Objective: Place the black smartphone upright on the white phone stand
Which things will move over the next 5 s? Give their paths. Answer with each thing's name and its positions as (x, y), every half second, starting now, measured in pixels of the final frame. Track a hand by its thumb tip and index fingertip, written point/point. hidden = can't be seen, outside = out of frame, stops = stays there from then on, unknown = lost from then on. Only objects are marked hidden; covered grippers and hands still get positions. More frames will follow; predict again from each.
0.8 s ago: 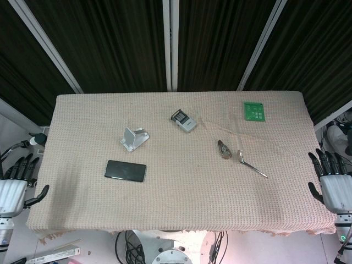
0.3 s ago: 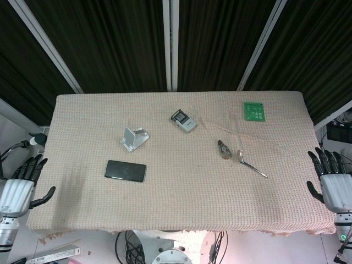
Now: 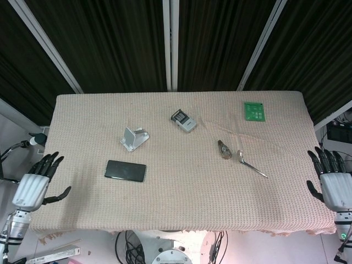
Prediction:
black smartphone: (125, 171) (125, 171) (125, 171) (125, 171) (126, 171) (126, 171) (127, 170) (122, 163) (112, 151) (115, 139) (124, 129)
left robot hand: (70, 187)/(63, 157) (113, 191)/(115, 157) (121, 185)/(131, 159) (126, 182)/(139, 160) (128, 182)/(141, 162) (128, 181)/(140, 162) (129, 181)/(140, 161) (127, 174)/(134, 153) (119, 161)/(120, 138) (121, 149)/(119, 125) (129, 142)/(126, 116)
right robot hand: (308, 181)/(309, 151) (316, 182)/(318, 151) (320, 183)/(324, 152) (323, 184)/(328, 152) (324, 184)/(328, 152) (323, 184)/(327, 153) (322, 185)/(326, 154) (321, 185)/(325, 154) (320, 184)/(324, 153) (321, 184)/(326, 153) (324, 184)/(330, 152)

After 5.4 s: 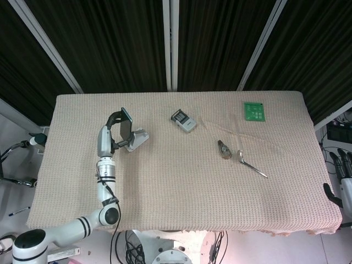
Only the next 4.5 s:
left robot hand: (130, 140)/(126, 115) (138, 138)/(134, 119) (138, 139)/(133, 120) (135, 139)/(130, 121) (136, 139)/(131, 121) (137, 140)/(131, 122) (137, 139)/(132, 121) (137, 139)/(129, 124) (137, 141)/(125, 127) (133, 147)/(124, 124)

